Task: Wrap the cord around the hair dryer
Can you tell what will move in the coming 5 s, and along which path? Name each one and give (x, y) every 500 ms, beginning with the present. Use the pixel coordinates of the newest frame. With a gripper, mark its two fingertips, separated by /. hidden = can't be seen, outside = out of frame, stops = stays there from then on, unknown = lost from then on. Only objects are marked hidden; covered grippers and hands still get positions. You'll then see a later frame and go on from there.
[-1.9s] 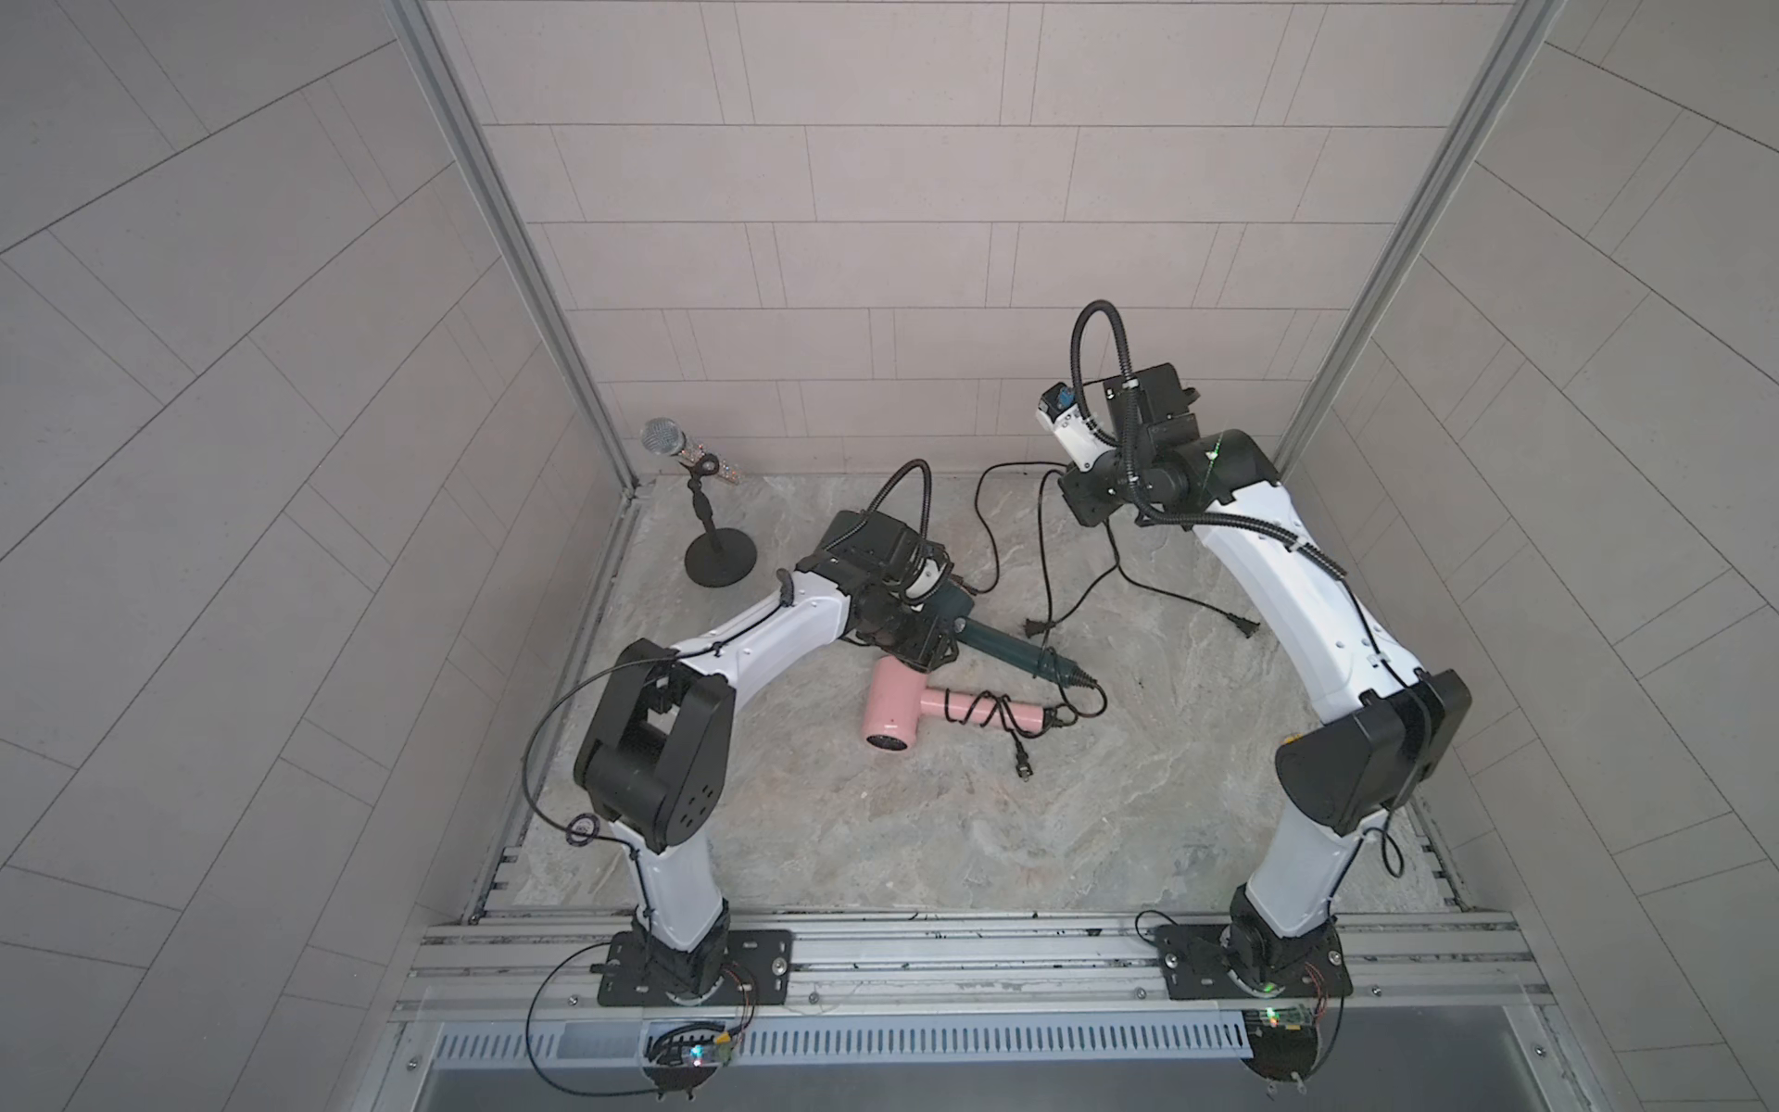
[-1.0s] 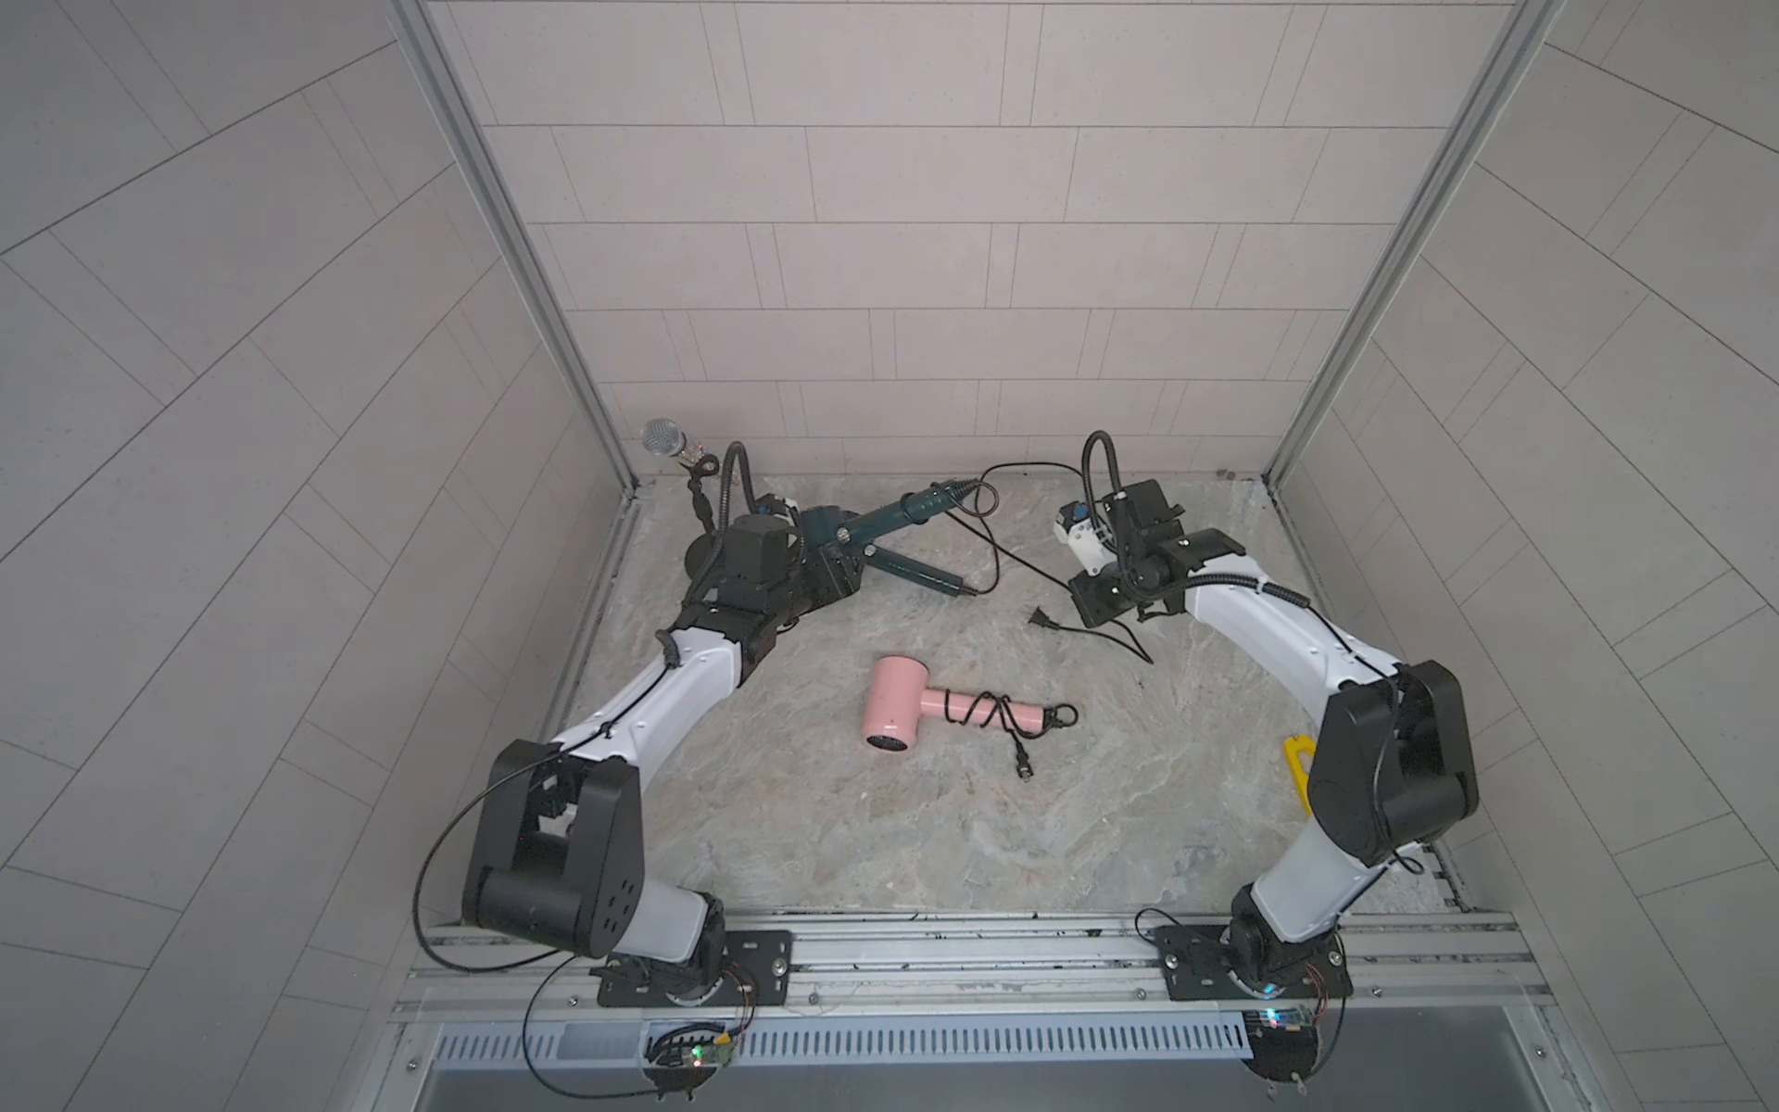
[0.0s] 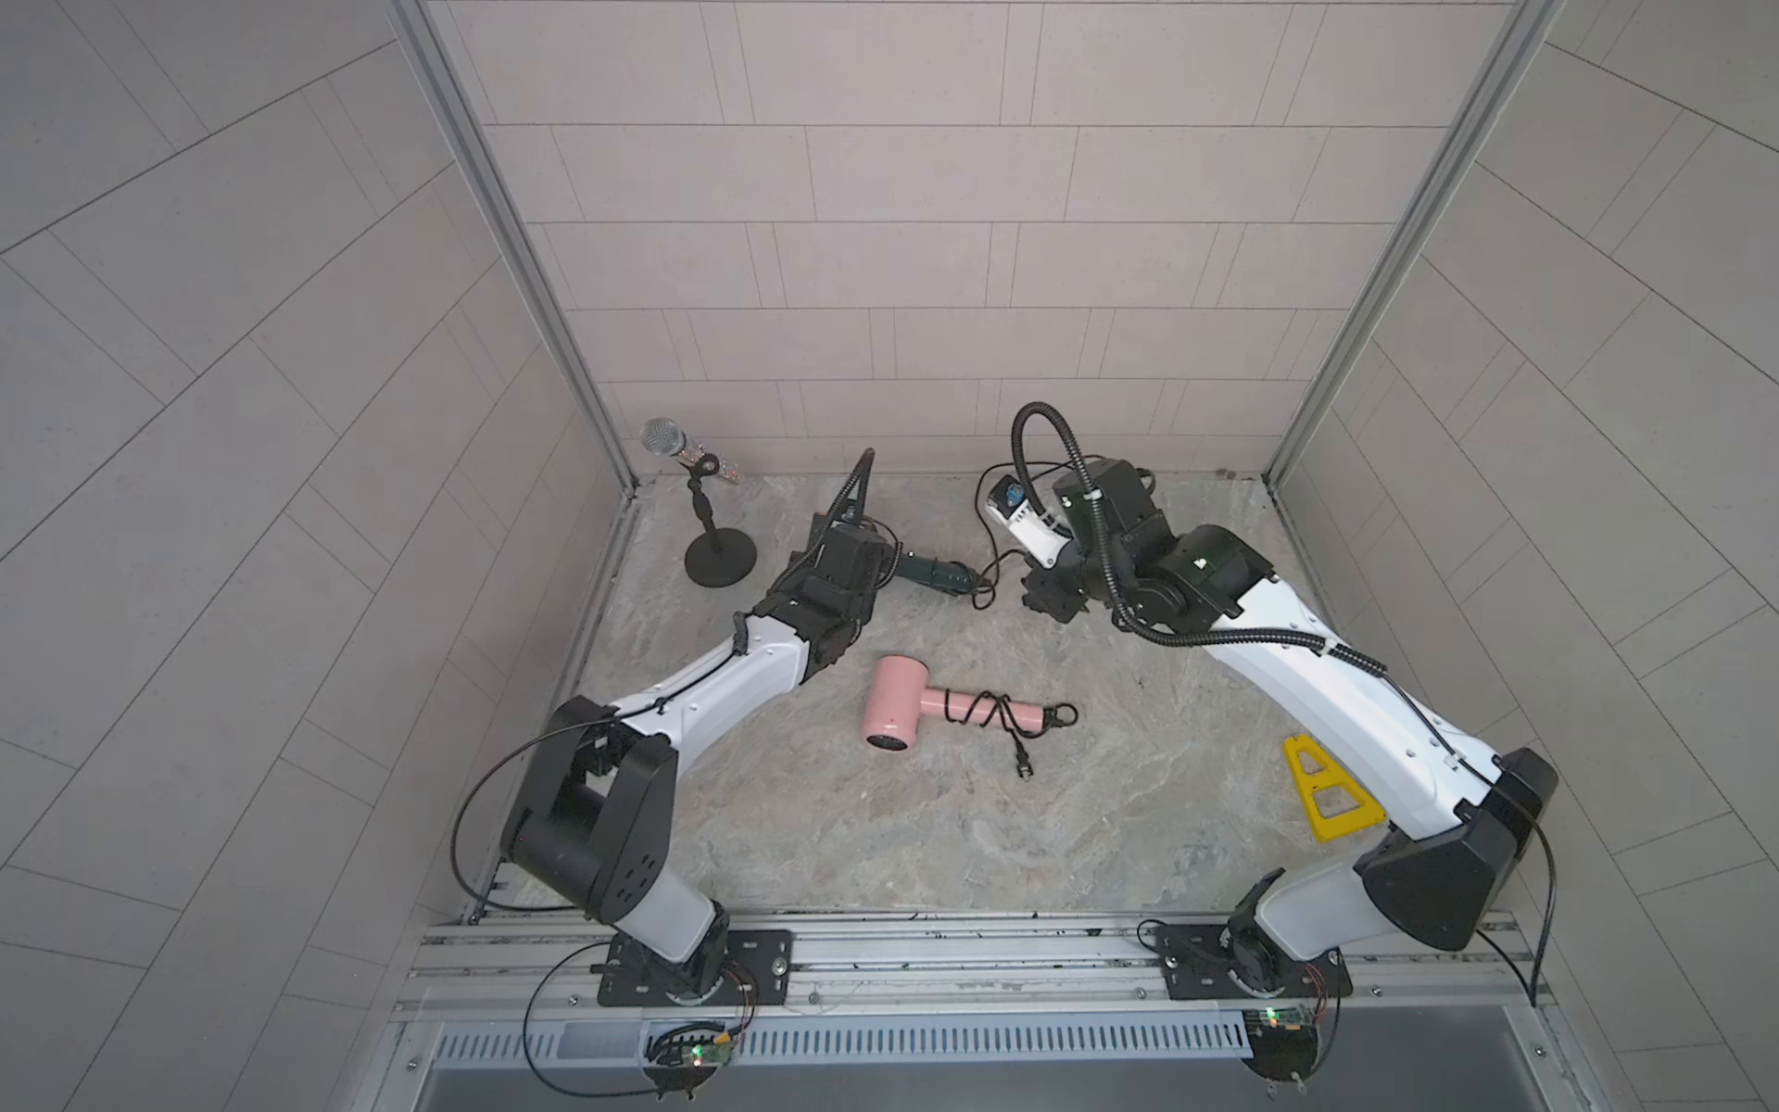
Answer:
dark green hair dryer with copper ring and black cord: (870, 559) (913, 562) (942, 552) (938, 514) (911, 490) (907, 482) (911, 474) (914, 470) (908, 454) (887, 453) (889, 453)
left gripper: (842, 553)/(881, 564) (882, 572)/(906, 588) (916, 577)/(930, 596) (889, 533)/(904, 558) (852, 505)/(872, 530) (849, 499)/(868, 527) (857, 491)/(874, 519) (859, 487)/(878, 515) (848, 478)/(872, 501) (817, 475)/(856, 492) (820, 475)/(859, 492)
right gripper: (1034, 603)/(1045, 612) (1046, 580)/(1054, 588) (1045, 555)/(1051, 563) (1021, 559)/(1025, 571) (1030, 575)/(1037, 595) (1051, 592)/(1088, 634) (1009, 620)/(1050, 662) (974, 621)/(1011, 661) (981, 609)/(997, 625) (1017, 625)/(1026, 634) (1004, 653)/(1015, 664)

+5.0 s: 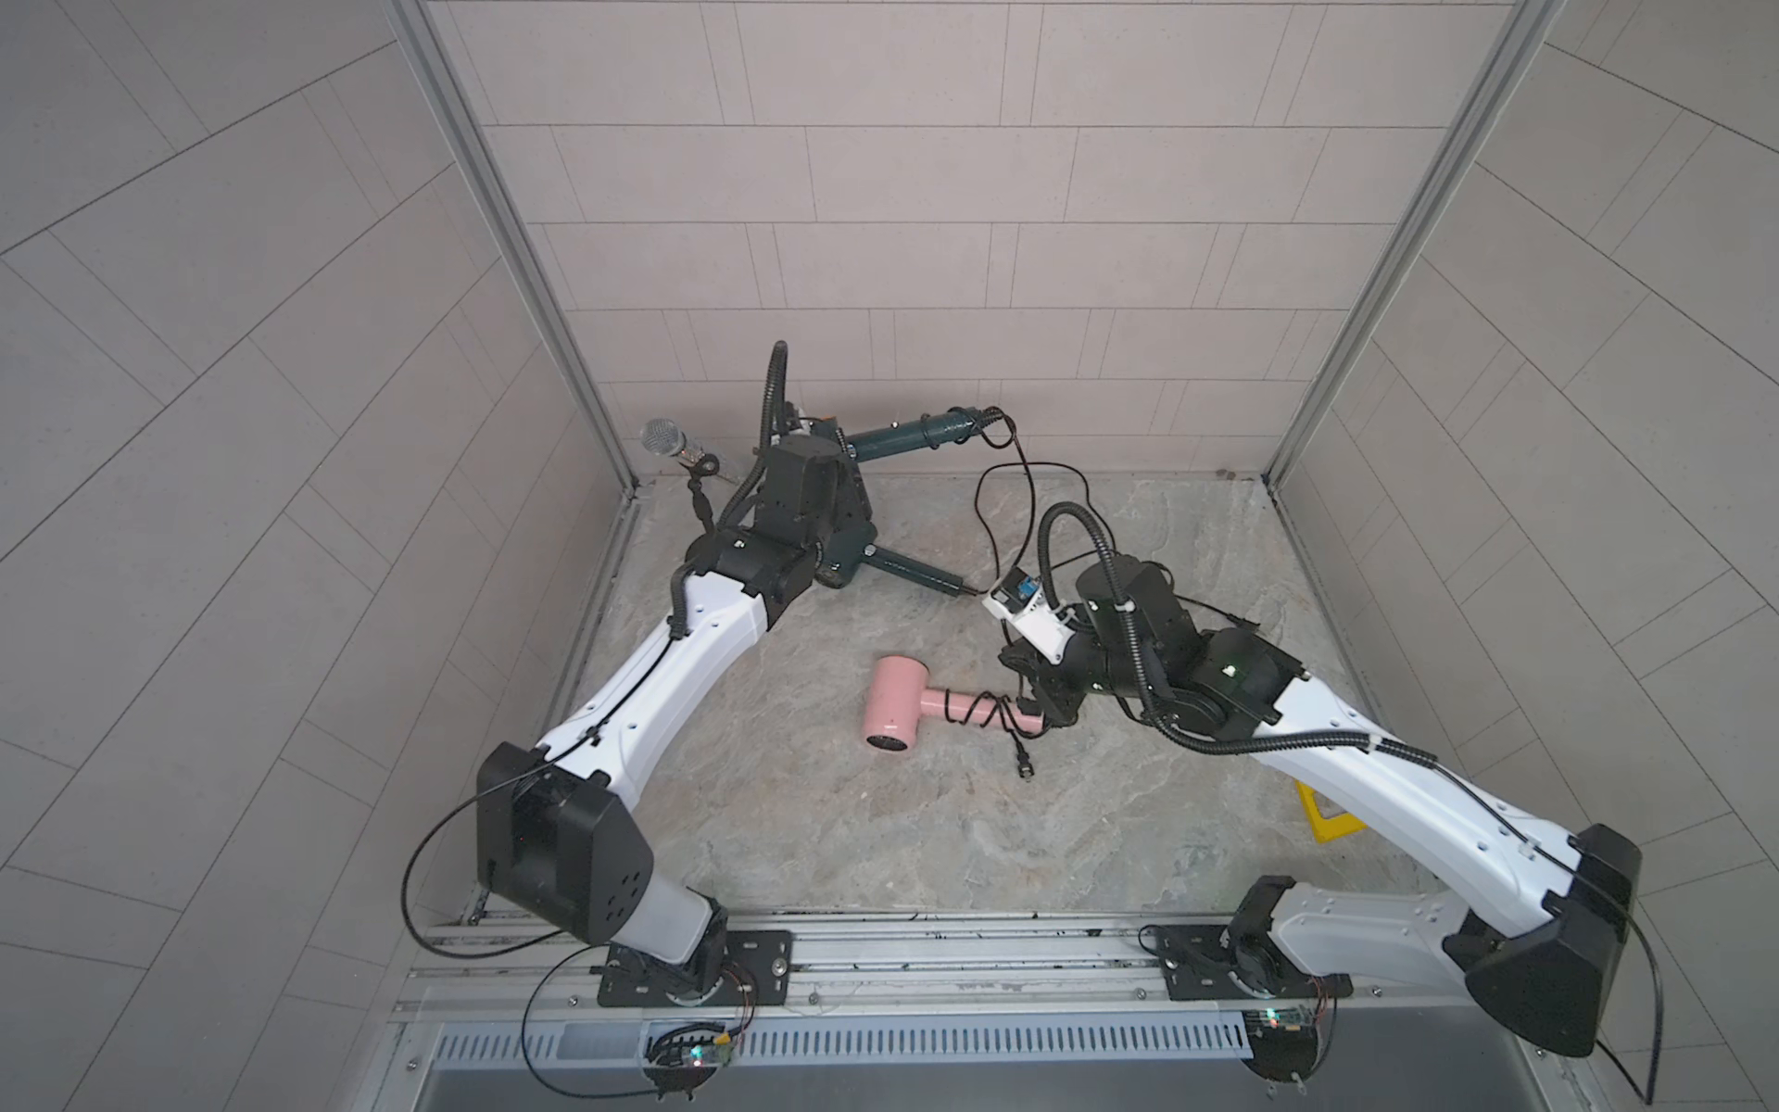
dark green hair dryer with copper ring and black cord: (889, 453) (917, 537) (967, 606) (1020, 656) (969, 617) (918, 578) (867, 539) (927, 591) (986, 643) (960, 567) (920, 529)
left gripper: (820, 475)/(859, 492) (851, 548)/(889, 559) (903, 617)/(931, 609) (967, 673)/(990, 656) (916, 628)/(944, 622) (865, 584)/(899, 588) (814, 539)/(853, 553) (870, 597)/(903, 597) (926, 656)/(952, 642) (935, 589)/(948, 602) (883, 561)/(903, 580)
right gripper: (1004, 653)/(1015, 664) (1067, 562)/(1078, 573) (1056, 489)/(1067, 500) (1090, 450)/(1101, 461) (1072, 512)/(1083, 523) (1054, 573)/(1066, 584) (1037, 634)/(1048, 645) (1048, 573)/(1059, 584) (1060, 513)/(1071, 524) (1051, 552)/(1060, 563) (1039, 602)/(1050, 613)

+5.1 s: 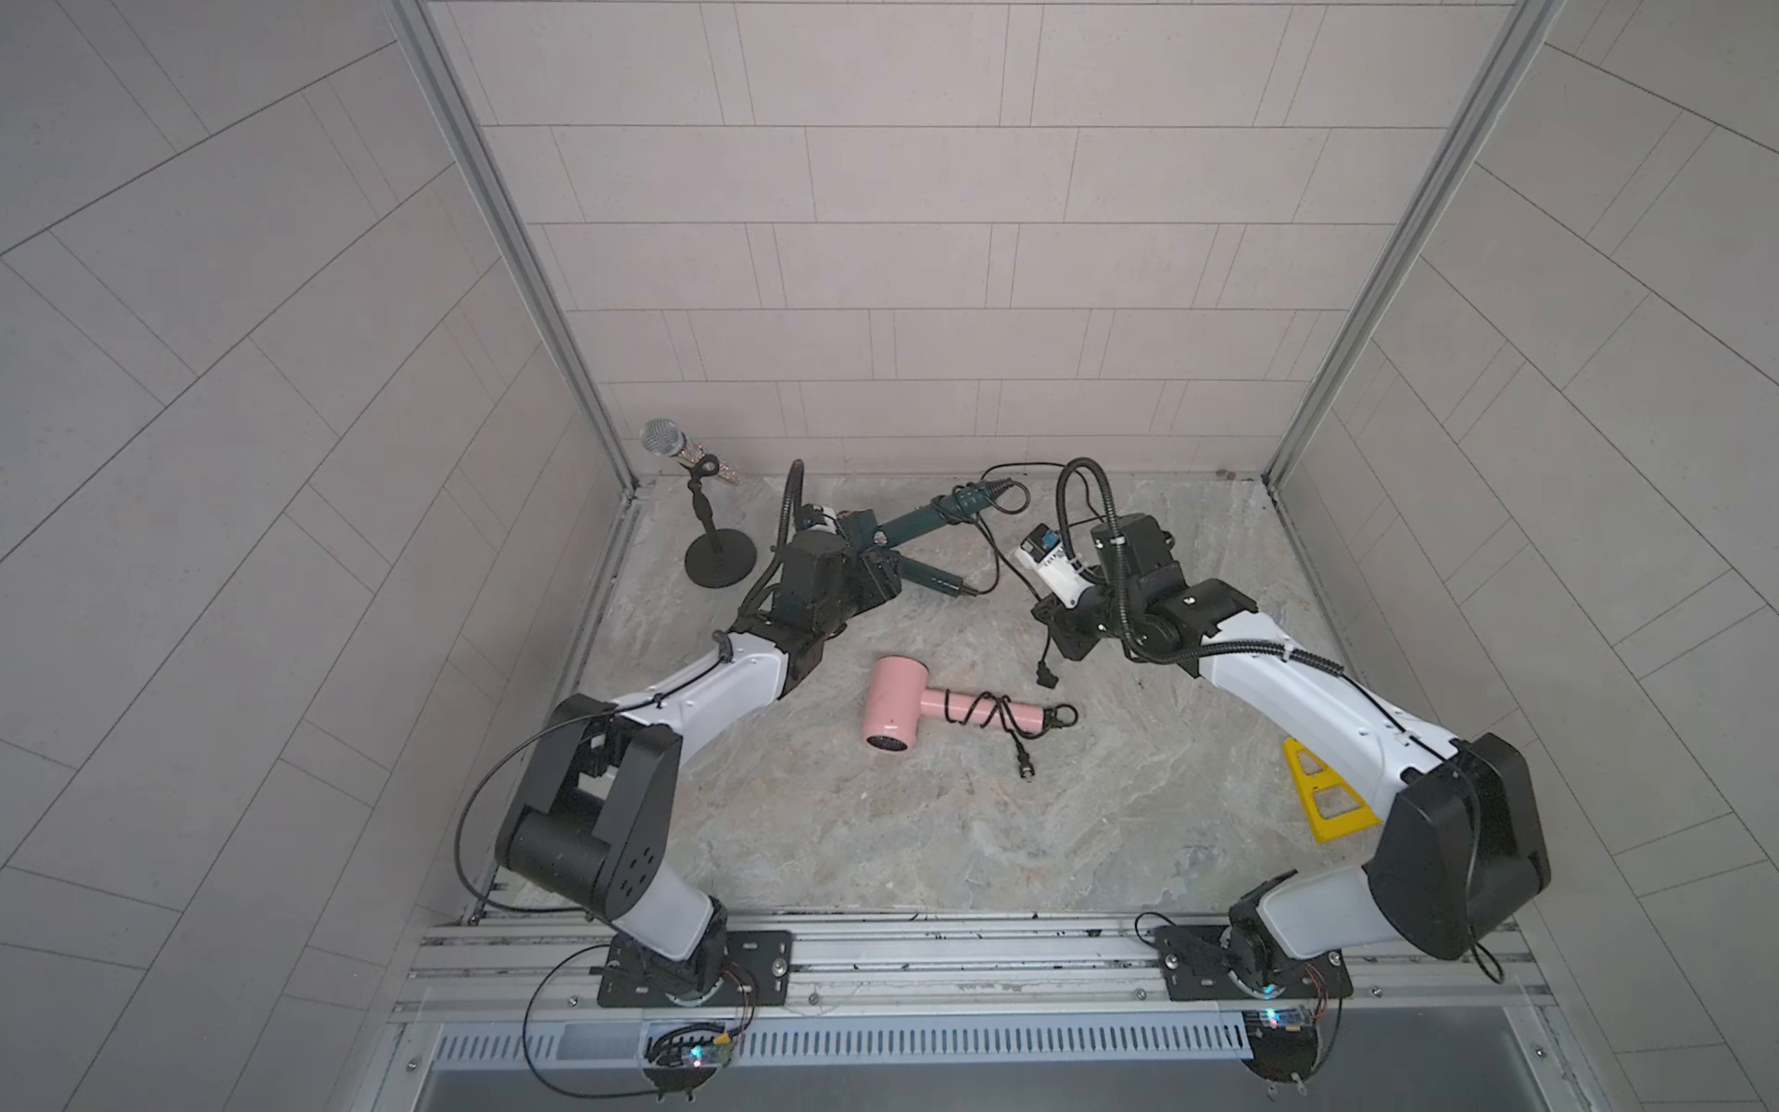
dark green hair dryer with copper ring and black cord: (912, 525) (925, 564) (944, 610) (980, 635) (963, 583) (961, 557) (961, 549) (965, 539) (966, 531) stops
left gripper: (870, 559)/(892, 578) (880, 570)/(912, 587) (887, 601)/(926, 611) (905, 640)/(934, 635) (899, 600)/(922, 613) (898, 579)/(922, 599) (896, 571)/(920, 594) (898, 559)/(920, 584) (900, 551)/(922, 576) stops
right gripper: (1037, 612)/(1048, 623) (1028, 612)/(1040, 621) (1028, 594)/(1039, 603) (1044, 572)/(1055, 581) (1027, 584)/(1038, 597) (1006, 580)/(1034, 609) (1009, 589)/(1049, 629) (1015, 614)/(1065, 659) (1005, 634)/(1053, 681) (999, 622)/(1038, 674) (992, 606)/(1025, 662)

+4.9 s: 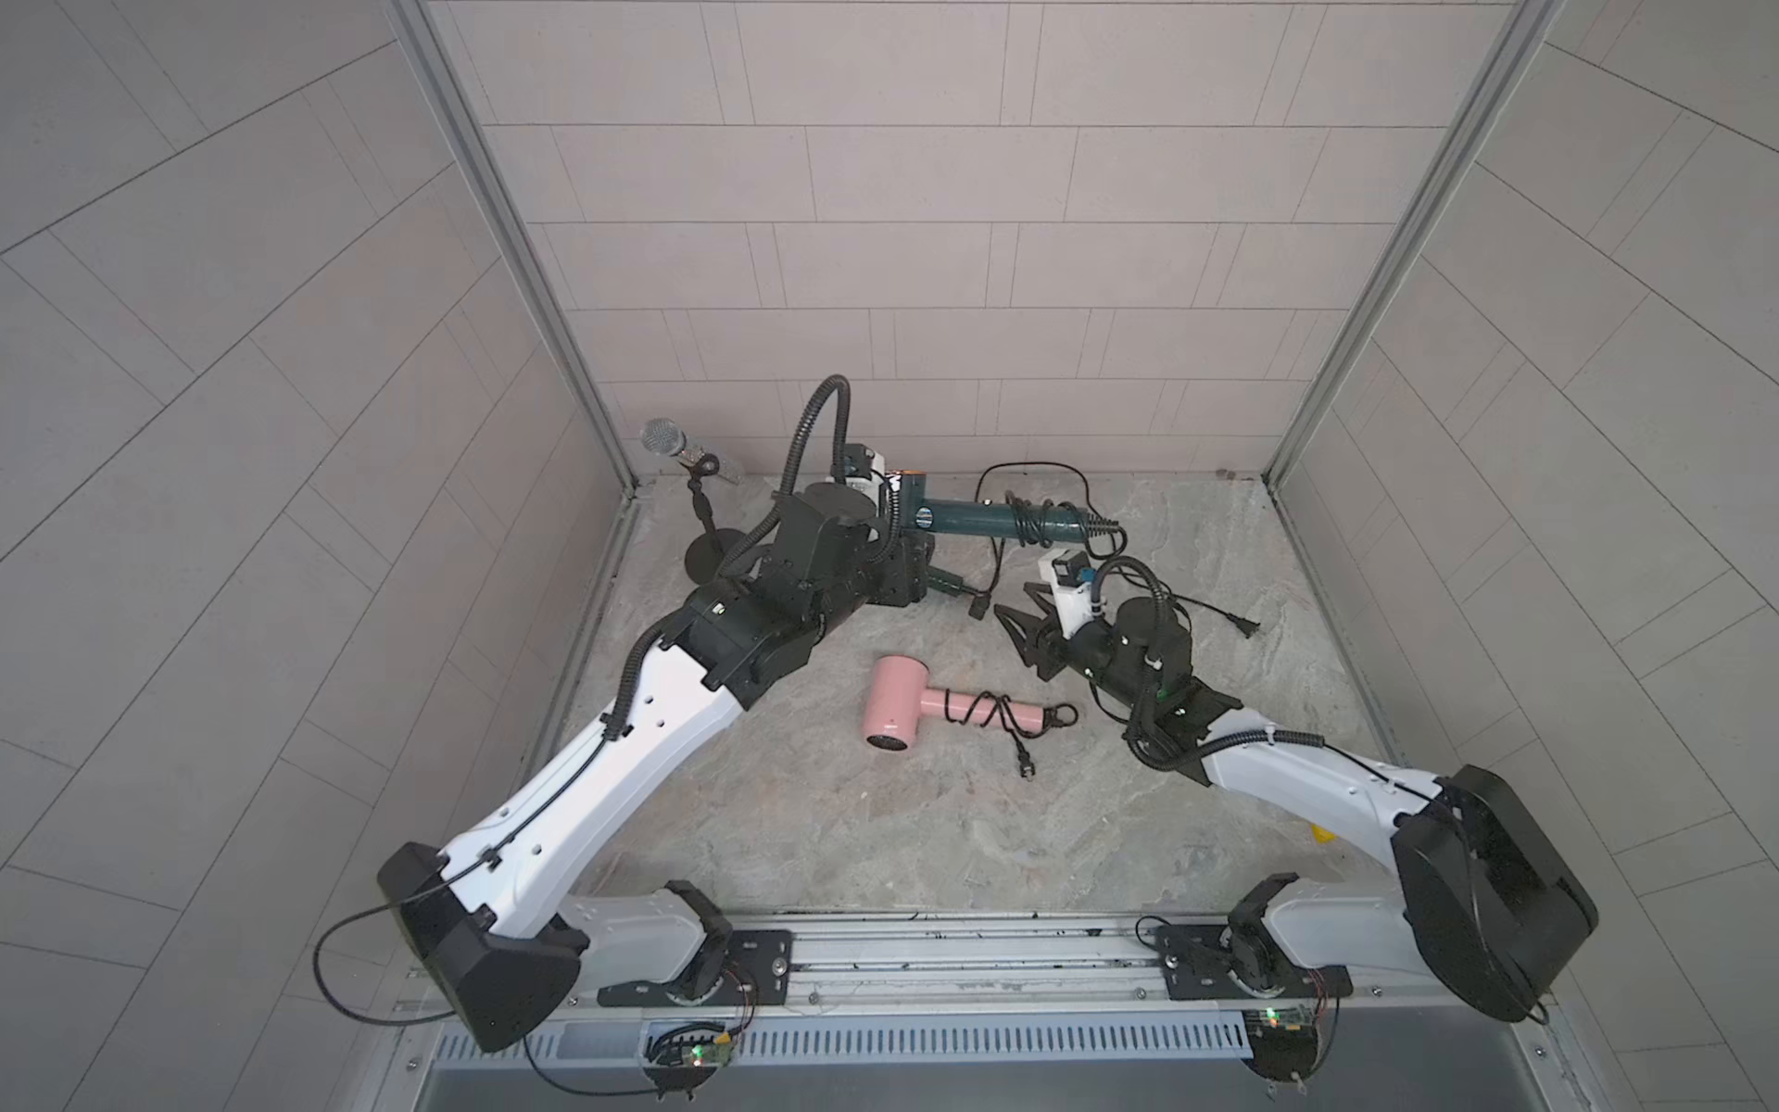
dark green hair dryer with copper ring and black cord: (973, 525) (976, 522) (986, 520) (992, 520) (990, 520) (939, 522) (950, 569) (979, 621) (986, 607) (968, 581) (951, 570)
left gripper: (906, 545)/(931, 570) (910, 542)/(934, 567) (919, 540)/(941, 565) (925, 539)/(947, 564) (923, 539)/(948, 564) (872, 537)/(909, 555) (885, 571)/(924, 581) (912, 626)/(946, 624) (928, 626)/(950, 634) (911, 601)/(937, 617) (890, 592)/(924, 606)
right gripper: (992, 606)/(1026, 662) (987, 603)/(1020, 661) (989, 601)/(1015, 649) (992, 596)/(1012, 631) (1002, 602)/(1012, 616) (992, 649)/(1002, 658) (1010, 637)/(1021, 647) (1037, 609)/(1047, 620) (1077, 595)/(1085, 606) (1056, 619)/(1066, 630) (1018, 645)/(1029, 656)

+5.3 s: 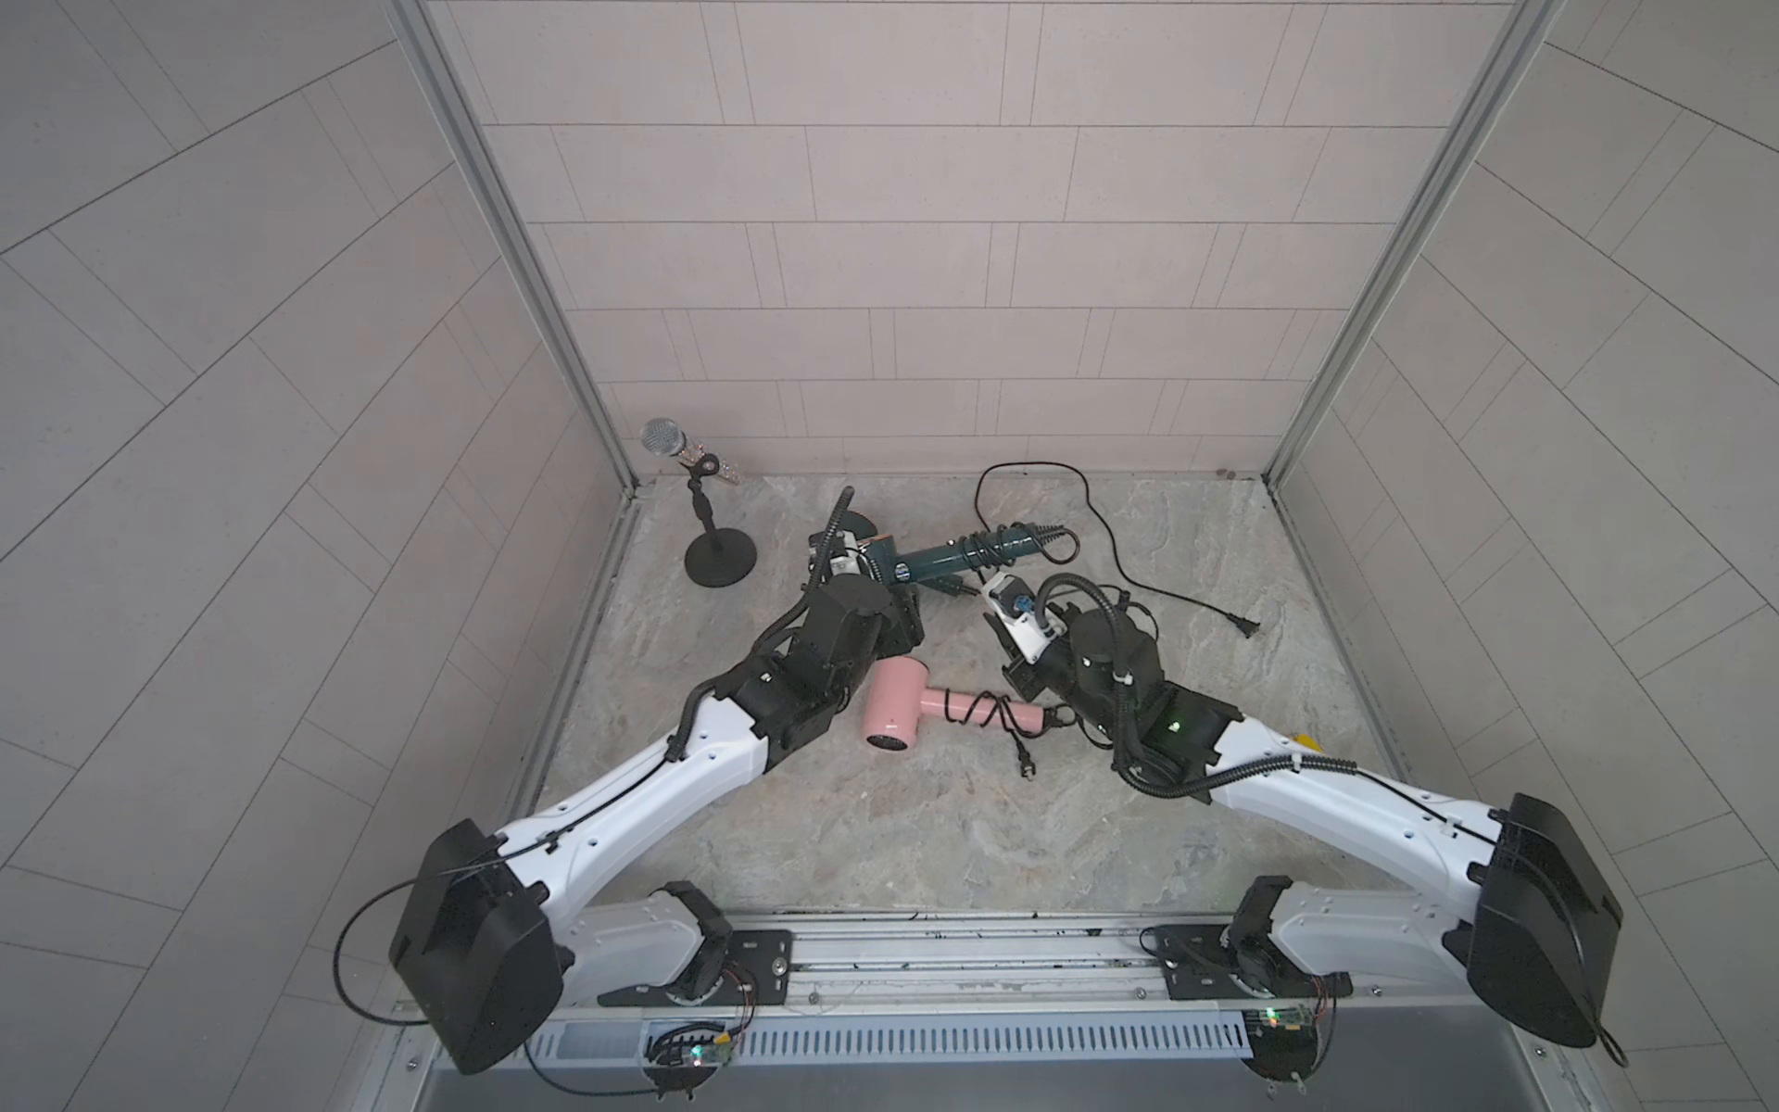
dark green hair dryer with copper ring and black cord: (942, 564) (941, 573) (965, 579) (992, 584) (1027, 613) (1036, 624) (1038, 627) (1035, 635) stops
left gripper: (878, 587)/(917, 600) (880, 576)/(922, 590) (906, 575)/(946, 592) (937, 575)/(976, 595) (981, 593)/(1020, 610) (994, 600)/(1033, 617) (998, 600)/(1037, 617) (993, 606)/(1032, 622) (984, 610)/(1023, 628) (983, 610)/(1022, 629) (981, 633)/(1017, 643)
right gripper: (998, 659)/(1009, 670) (988, 625)/(999, 637) (1004, 632)/(1015, 643) (1026, 639)/(1037, 651) (1053, 664)/(1066, 678) (1059, 674)/(1073, 686) (1056, 663)/(1068, 675) (1056, 650)/(1067, 661) (1062, 644)/(1074, 655) stops

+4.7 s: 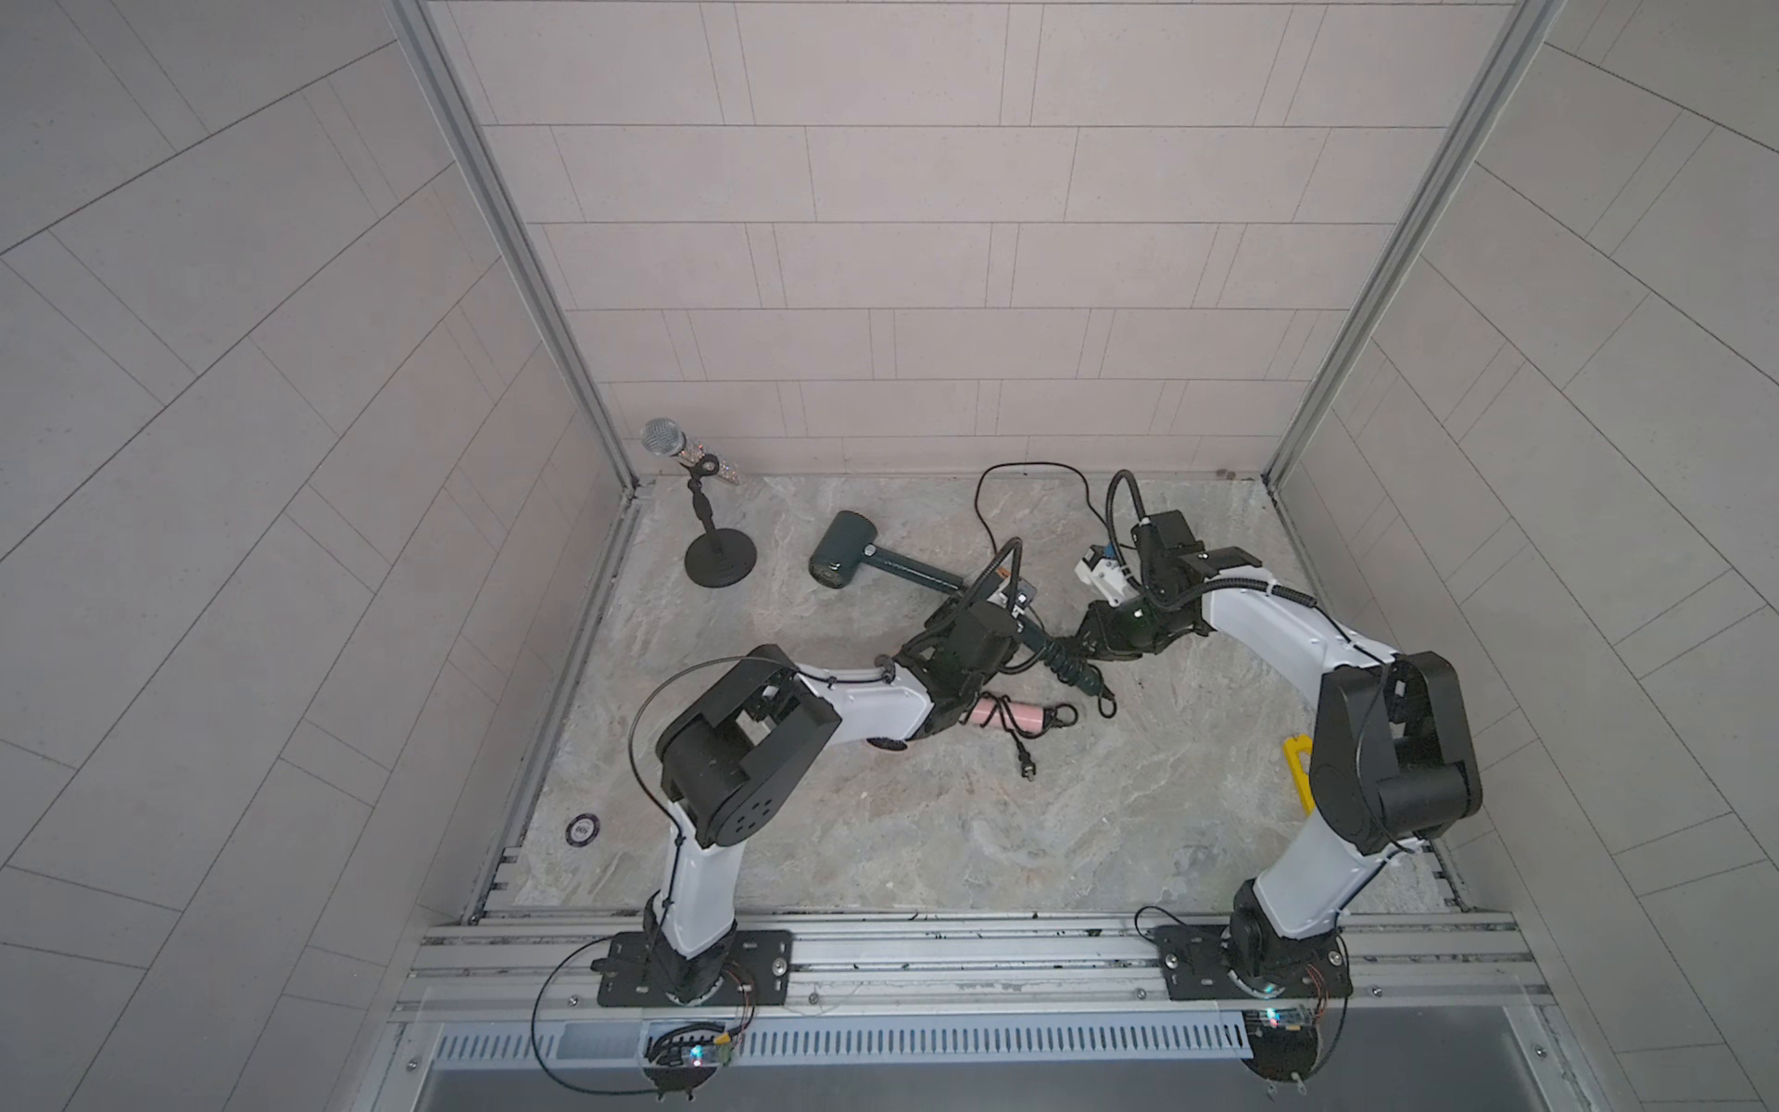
left gripper: (981, 614)/(1020, 631) (981, 645)/(1015, 651) (977, 672)/(1013, 662) (989, 635)/(1022, 620) (990, 617)/(1025, 603) (989, 643)/(1024, 623) stops
right gripper: (1073, 645)/(1084, 656) (1073, 651)/(1084, 662) (1075, 645)/(1086, 656) (1076, 642)/(1087, 653) (1080, 641)/(1091, 652) (1090, 635)/(1101, 646) (1096, 631)/(1107, 642) (1100, 627)/(1111, 637) (1105, 623)/(1116, 632) (1094, 616)/(1105, 626) (1080, 619)/(1091, 631)

